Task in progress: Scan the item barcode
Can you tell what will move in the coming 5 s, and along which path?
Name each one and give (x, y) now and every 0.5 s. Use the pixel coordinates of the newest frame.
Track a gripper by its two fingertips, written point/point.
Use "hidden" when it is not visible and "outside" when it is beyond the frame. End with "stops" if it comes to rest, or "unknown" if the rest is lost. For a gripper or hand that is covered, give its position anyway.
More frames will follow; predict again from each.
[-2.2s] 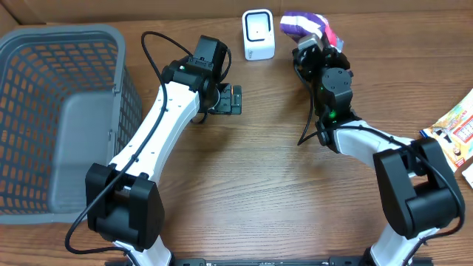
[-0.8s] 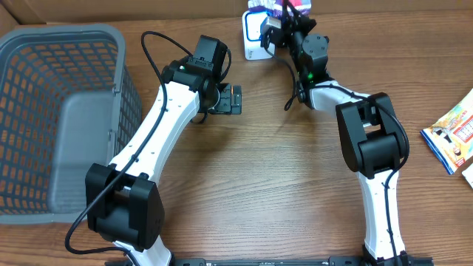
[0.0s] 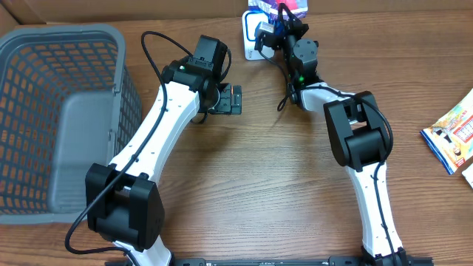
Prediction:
purple packet: (278, 6) (276, 8) (276, 8) (277, 7) (277, 8) (275, 12) (273, 18) (272, 23) (270, 25) (268, 24) (284, 20)
robot's left gripper: (199, 106)/(234, 105) (199, 106)/(234, 105) (203, 89)/(239, 87) (193, 79)/(229, 79) (184, 72)/(220, 72) (174, 71)/(210, 70) (165, 70)/(201, 68) (159, 71)/(195, 67) stops
robot's right gripper: (280, 8)/(280, 7) (276, 12)/(276, 11) (276, 15)/(276, 14) (277, 12)/(278, 11) (275, 22)/(275, 20) (272, 28)/(273, 26) (269, 36)/(269, 34) (267, 44)/(267, 43) (267, 44)/(267, 43) (265, 41)/(266, 40) (268, 35)/(269, 33)

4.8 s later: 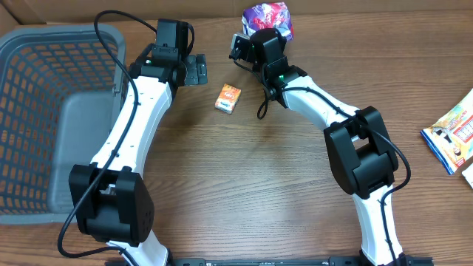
purple packet: (267, 23) (310, 16) (417, 62) (461, 112) (463, 120) stops
robot's left gripper: (159, 71)/(195, 68) (159, 77)/(195, 73) (207, 81)/(244, 83) (202, 92)/(240, 97) (155, 66)/(207, 70) (143, 77)/(194, 80) (140, 73)/(191, 76) (141, 76)/(192, 79) (138, 74)/(188, 76) stops
robot's right gripper: (265, 39)/(266, 37) (297, 16)/(298, 14) (440, 64)/(444, 65) (457, 62)/outside (262, 82)/(287, 78) (231, 107)/(252, 84) (234, 128)/(249, 101) (225, 121)/(239, 94) (234, 113)/(248, 86) (247, 114)/(259, 88) (222, 126)/(235, 106)

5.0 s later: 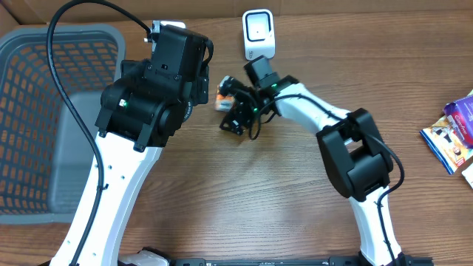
small orange tissue pack: (225, 98) (220, 95) (218, 95) (219, 99) (226, 113) (238, 122) (249, 131) (249, 130) (248, 126) (248, 127) (249, 130)
robot's left gripper: (139, 74)/(188, 75) (137, 75)/(186, 76) (137, 75)/(185, 76) (133, 71)/(182, 71) stops
robot's right gripper: (220, 127)/(233, 107) (225, 112)/(242, 90) (232, 98)/(232, 98) (211, 88)/(211, 88) (233, 119)/(233, 119) (235, 129)/(256, 107) (244, 135)/(259, 109) (248, 137)/(263, 112) (250, 145)/(265, 119) (247, 138)/(257, 119) (249, 141)/(259, 123)

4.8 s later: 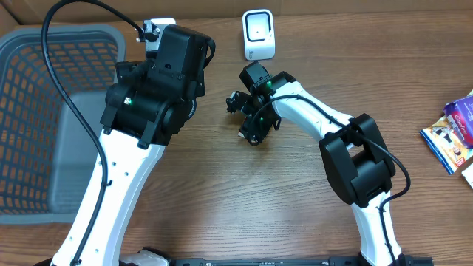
small orange tissue pack: (248, 128) (250, 133) (268, 110) (284, 94) (270, 112) (251, 128) (240, 131) (234, 132) (233, 132) (234, 131) (236, 129)
robot's right gripper: (248, 139)/(258, 121) (249, 143)/(260, 126) (262, 119)/(274, 106) (287, 105)/(288, 87) (287, 96)/(282, 60) (281, 97)/(287, 65) (247, 96)/(275, 103) (226, 114)/(246, 143) (225, 116)/(233, 148) (229, 123)/(235, 141) (229, 127)/(252, 132)

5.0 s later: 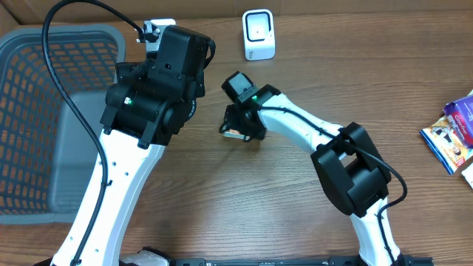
small orange tissue pack: (236, 129) (262, 126) (265, 128) (267, 116) (269, 104) (270, 87) (270, 62) (272, 36) (286, 10) (288, 2) (282, 5)
robot's right gripper: (229, 127)/(252, 132) (255, 129)/(278, 123) (253, 139)/(280, 126) (255, 136)/(270, 128) (268, 122)/(277, 118) (273, 97)/(281, 92) (271, 59)/(281, 52) (270, 44)/(280, 36) outside outside outside

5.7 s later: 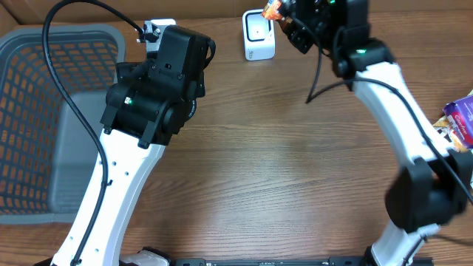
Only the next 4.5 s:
small orange tissue pack: (274, 10) hidden (282, 10) (264, 31) (267, 28) (287, 11) hidden hidden (398, 68) (398, 68)
robot's left gripper: (132, 74)/(181, 69) (132, 75)/(181, 70) (132, 75)/(181, 70) (132, 75)/(181, 70) (132, 75)/(181, 70) (132, 75)/(181, 70) (132, 75)/(181, 70) (132, 74)/(181, 69) outside (32, 3)/(109, 4)
robot's right gripper: (278, 18)/(288, 4) (296, 4)/outside (291, 14)/(288, 8) (263, 29)/(260, 24) (266, 28)/(263, 23) (287, 22)/(285, 17) (443, 63)/(451, 60) outside outside outside

